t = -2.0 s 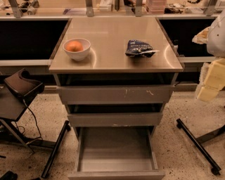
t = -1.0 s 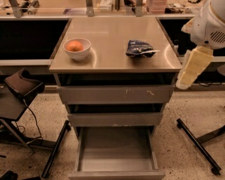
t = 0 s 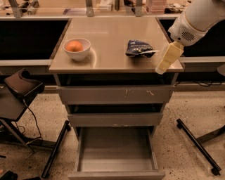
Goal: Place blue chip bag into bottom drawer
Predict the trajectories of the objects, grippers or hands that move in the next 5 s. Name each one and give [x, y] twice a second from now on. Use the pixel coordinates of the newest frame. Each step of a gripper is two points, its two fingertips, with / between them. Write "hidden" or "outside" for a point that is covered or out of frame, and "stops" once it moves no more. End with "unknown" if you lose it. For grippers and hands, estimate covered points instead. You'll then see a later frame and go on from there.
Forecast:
blue chip bag: [140, 49] [140, 49] [140, 49] [140, 49] [140, 49] [140, 49] [140, 49] [140, 50] [141, 50] [148, 53] [163, 65]
robot gripper: [159, 72]/[159, 62] [153, 70]/[153, 60] [145, 67]/[147, 57] [140, 65]/[142, 54] [137, 65]/[139, 53] [133, 66]/[137, 52] [131, 64]/[135, 50] [132, 59]/[134, 50] [133, 55]/[134, 51] [138, 53]/[140, 49] [150, 51]/[153, 47]

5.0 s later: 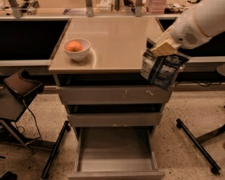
blue chip bag: [163, 65] [176, 72] [171, 82] [159, 93] [146, 104] [128, 127] [114, 148] [112, 150] [111, 153] [112, 154] [118, 150]
robot gripper: [150, 51]/[153, 47] [160, 54]/[163, 49] [157, 64]/[159, 59] [146, 78]/[148, 73] [135, 92]/[137, 88] [118, 117]/[120, 113] [105, 140]/[108, 136] [104, 143]/[106, 139] [103, 146]/[105, 143] [105, 147]/[107, 144] [113, 144]/[115, 142]

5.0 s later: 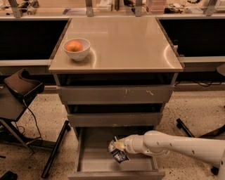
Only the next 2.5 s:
blue chip bag: [118, 150] [121, 151] [124, 155] [125, 158] stops
robot gripper: [113, 144]/[115, 142] [117, 145]/[118, 142] [119, 149]/[121, 146] [121, 151]/[122, 149] [121, 152]/[122, 149] [119, 153]/[122, 148]

